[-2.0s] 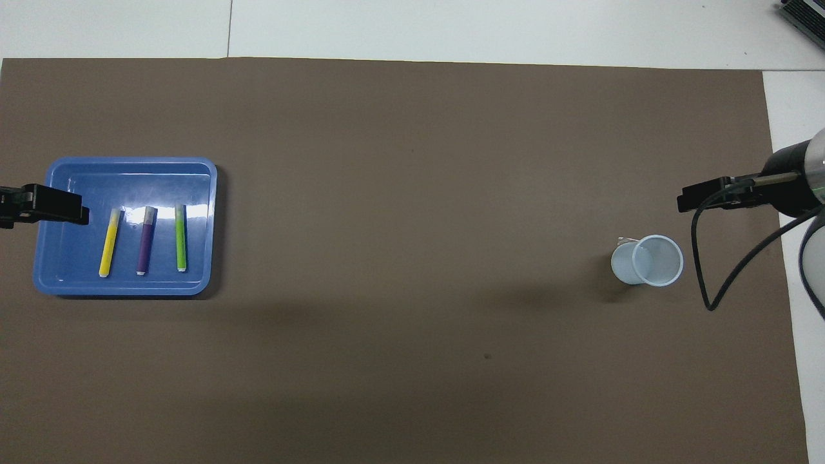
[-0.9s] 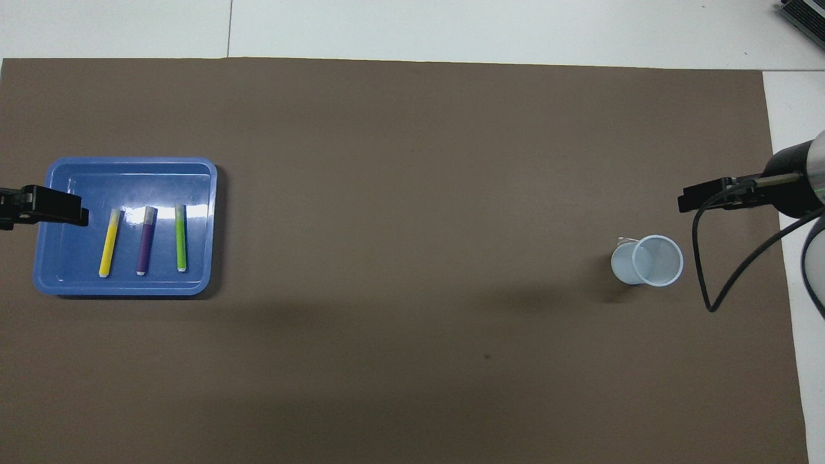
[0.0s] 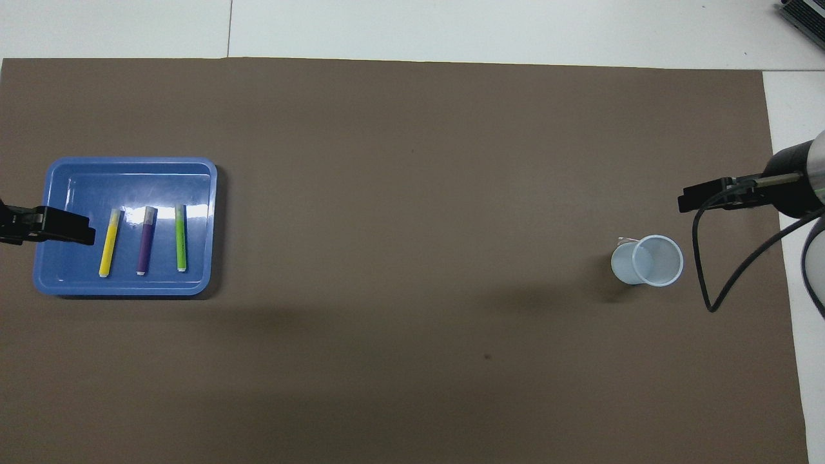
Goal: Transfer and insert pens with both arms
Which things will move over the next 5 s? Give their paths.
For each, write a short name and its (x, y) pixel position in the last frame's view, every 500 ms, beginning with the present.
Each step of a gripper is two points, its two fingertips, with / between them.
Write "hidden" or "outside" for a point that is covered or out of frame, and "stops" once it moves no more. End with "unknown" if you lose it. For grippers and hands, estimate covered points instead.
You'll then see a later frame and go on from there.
green pen: (181, 238) (181, 238) (181, 238) (181, 238) (181, 238) (181, 238) (180, 238) (176, 234) (170, 226) (204, 212) (239, 207)
robot's left gripper: (84, 236)/(15, 237) (121, 249)/(61, 248) (151, 238)/(97, 237) (172, 224)/(124, 224) (191, 218)/(147, 218) (190, 216)/(156, 216) (183, 215)/(169, 215) (184, 215)/(176, 215) (173, 203)/(165, 204) (196, 187)/(189, 192) (223, 190)/(219, 200)

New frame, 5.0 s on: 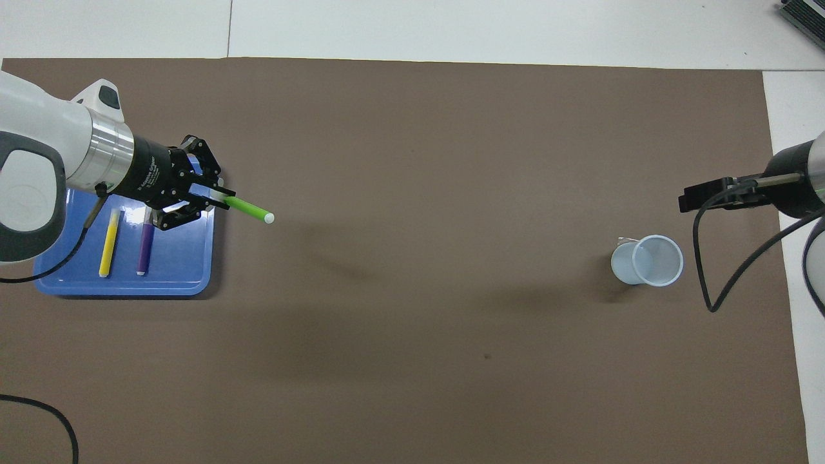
green pen: (242, 206) (271, 213) (301, 225) (326, 247) (343, 259) (348, 263) stops
robot's left gripper: (226, 191)/(222, 201) (255, 206)/(253, 216) (287, 221)/(286, 232) (312, 246)/(310, 256) (330, 259)/(328, 270) (335, 263)/(334, 274) stops
robot's right gripper: (749, 197)/(686, 203) (740, 207)/(677, 214) (687, 204)/(628, 214) (656, 207)/(598, 220) (549, 206)/(491, 202) (445, 222)/(385, 202) (416, 250)/(357, 230) (403, 259)/(347, 243) (394, 263)/(350, 251) (371, 267)/(358, 264) (375, 264)/(362, 260)

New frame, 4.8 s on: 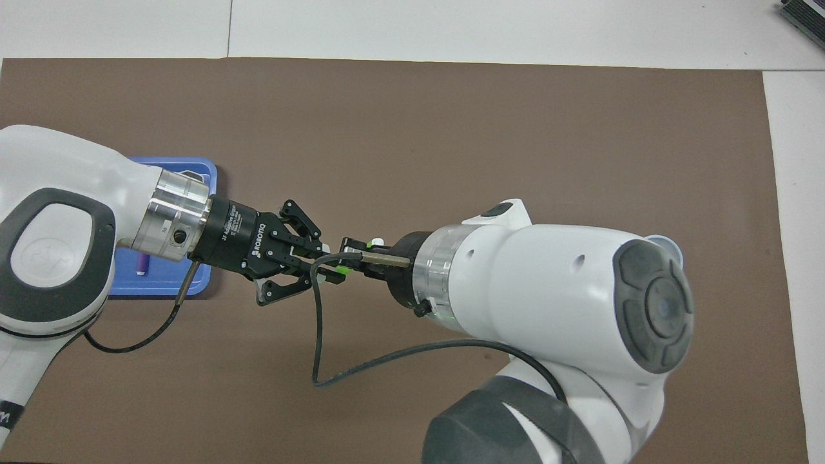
green pen: (349, 262) (355, 262) (370, 253) (482, 236) (649, 237) (675, 251) (671, 255) (652, 256) (646, 258) stops
robot's left gripper: (340, 263)/(338, 274) (342, 264)/(341, 275) (346, 257)/(344, 278) (327, 231)/(321, 299) (307, 247)/(291, 313) (241, 268)/(208, 319) (191, 286)/(143, 308) (146, 269)/(94, 275) (142, 246)/(95, 250) (147, 230)/(104, 234) (161, 227)/(122, 230)
robot's right gripper: (374, 267)/(357, 263) (377, 262)/(365, 259) (387, 255)/(376, 252) (489, 228)/(479, 228) (667, 226)/(657, 231) (694, 246)/(685, 251) (680, 242)/(672, 247) (684, 240)/(657, 256) (694, 227)/(649, 254) (650, 209)/(604, 237) (581, 212)/(531, 228)

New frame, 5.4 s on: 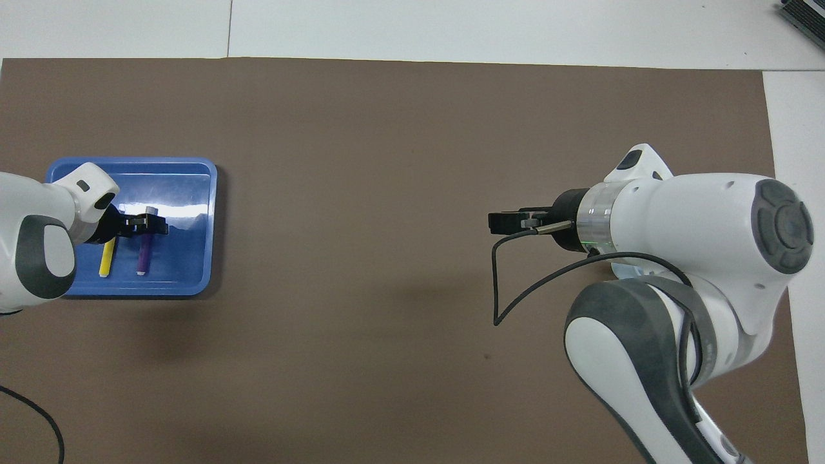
purple pen: (146, 241) (150, 240) (157, 238) (182, 230) (234, 230) (296, 244) (344, 267) (352, 265) (354, 262) (357, 261) (363, 260)
robot's left gripper: (161, 226)/(127, 229) (152, 224)/(144, 225) (159, 225)/(151, 227) (183, 214)/(174, 218) (230, 216)/(224, 225) (292, 230)/(288, 242) (333, 261)/(331, 273) (341, 255)/(340, 267) (343, 255)/(343, 267) (348, 255)/(348, 267) (352, 257)/(352, 269)
robot's right gripper: (545, 216)/(495, 222) (516, 221)/(468, 219) (495, 228)/(448, 221) (480, 227)/(435, 216) (467, 233)/(422, 218) (463, 236)/(419, 218) (435, 238)/(389, 214) (396, 270)/(342, 257) (396, 263)/(355, 256) (400, 256)/(365, 250) (386, 255)/(375, 253)

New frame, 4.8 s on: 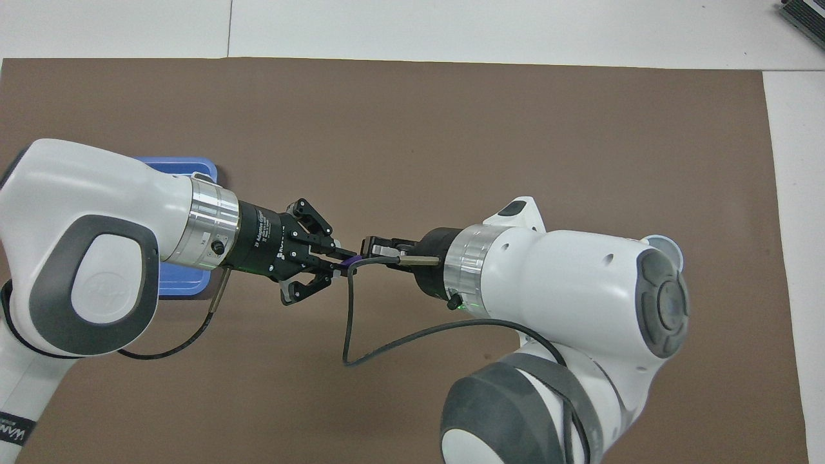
purple pen: (362, 260) (373, 259) (436, 252) (581, 241) (669, 243) (664, 248) (647, 255) stops
robot's left gripper: (349, 255)/(349, 267) (356, 254)/(356, 268) (356, 247)/(357, 281) (337, 269)/(326, 301) (265, 281)/(241, 300) (164, 277)/(136, 283) (100, 269)/(72, 269) (91, 250)/(63, 249) (102, 235)/(78, 234) (115, 228)/(91, 227) (111, 224)/(103, 224)
robot's right gripper: (391, 255)/(371, 252) (388, 254)/(377, 252) (450, 240)/(440, 240) (585, 227)/(575, 231) (687, 222)/(678, 230) (676, 223)/(668, 230) (670, 227)/(652, 240) (686, 214)/(643, 245) (668, 211)/(623, 239) (654, 222)/(609, 245) (643, 224)/(598, 241)

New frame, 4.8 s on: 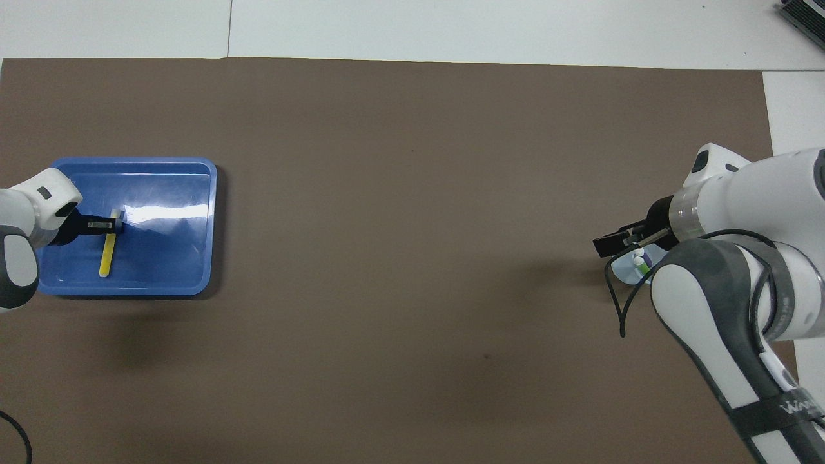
yellow pen: (110, 242) (111, 244) (125, 233) (175, 220) (239, 223) (297, 230) (334, 241) (350, 247) (356, 247) stops
robot's left gripper: (116, 225)/(98, 224) (112, 224)/(105, 224) (120, 215)/(112, 217) (173, 196)/(166, 202) (241, 204)/(236, 213) (283, 221)/(280, 231) (325, 240)/(324, 250) (334, 246)/(333, 256) (340, 249)/(340, 259) stops
robot's right gripper: (647, 223)/(601, 243) (616, 228)/(571, 238) (597, 233)/(552, 234) (576, 232)/(533, 230) (519, 234)/(476, 224) (469, 241)/(421, 225) (402, 259)/(352, 237) (397, 244)/(358, 225) (386, 246)/(352, 230) (383, 253)/(348, 237) (372, 248)/(359, 242)

